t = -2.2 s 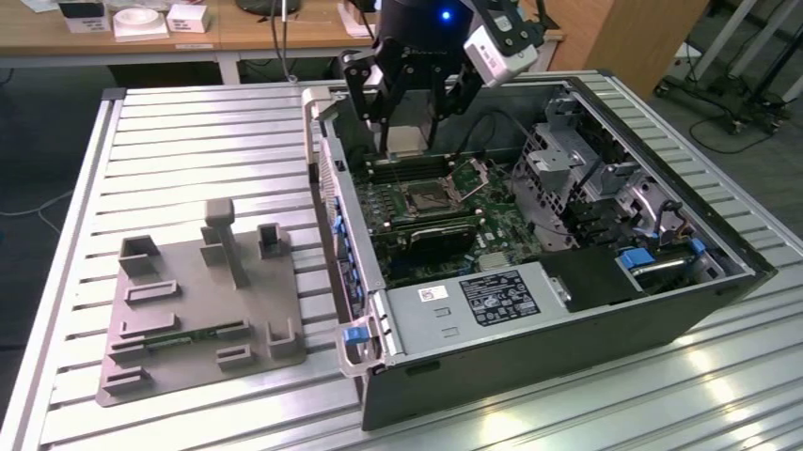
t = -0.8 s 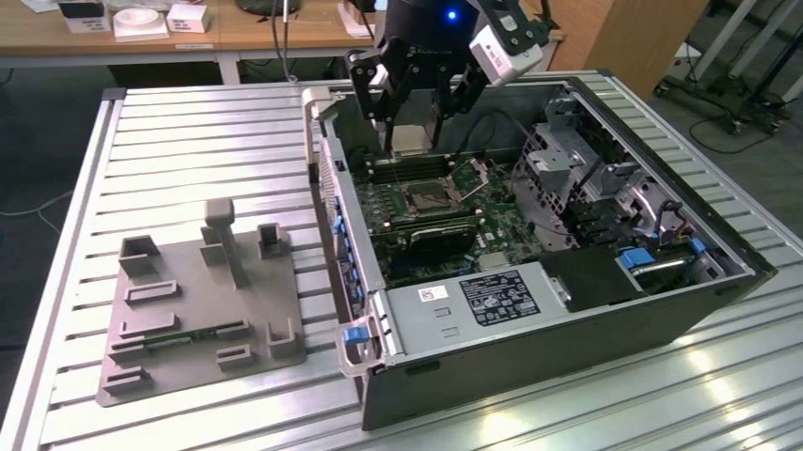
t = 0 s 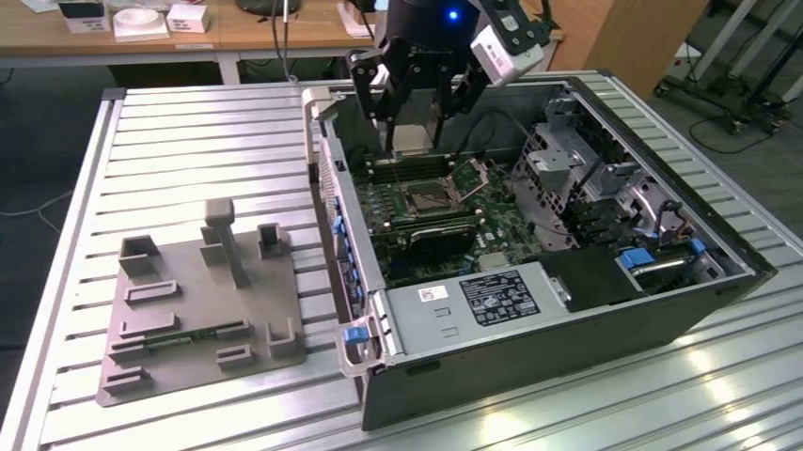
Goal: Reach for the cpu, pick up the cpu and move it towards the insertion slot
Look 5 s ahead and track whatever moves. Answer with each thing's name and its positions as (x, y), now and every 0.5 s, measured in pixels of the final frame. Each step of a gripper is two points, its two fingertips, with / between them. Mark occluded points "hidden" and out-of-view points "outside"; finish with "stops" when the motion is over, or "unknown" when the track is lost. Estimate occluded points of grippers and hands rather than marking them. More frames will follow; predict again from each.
silver square cpu: (412, 139) (416, 136) (420, 132) (424, 129) (428, 126) (427, 125) (427, 124) stops
gripper: (431, 143)/(392, 146) (432, 142)/(394, 145) (436, 139)/(398, 142) (444, 133)/(407, 136) (445, 129)/(408, 131) (444, 128)/(408, 130) (444, 128)/(408, 130) (444, 127)/(408, 129) stops

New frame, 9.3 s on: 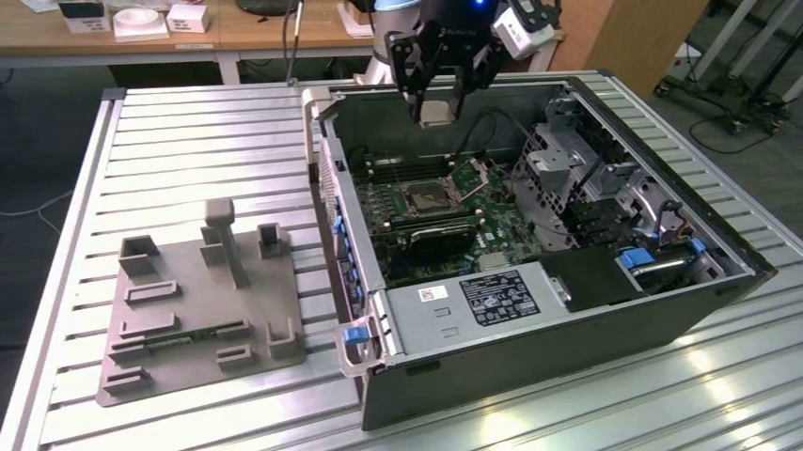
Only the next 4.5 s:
silver square cpu: (435, 114) (436, 113) (437, 112) (438, 111) (438, 111) (439, 111) (439, 110) (441, 110) (447, 108) (451, 106)
gripper: (452, 116)/(418, 118) (454, 115)/(421, 117) (454, 114)/(421, 116) (455, 113)/(422, 115) (455, 113)/(422, 115) (455, 112)/(422, 114) (455, 112)/(422, 114) (455, 112)/(423, 114) (462, 111)/(430, 112) (465, 108)/(434, 110)

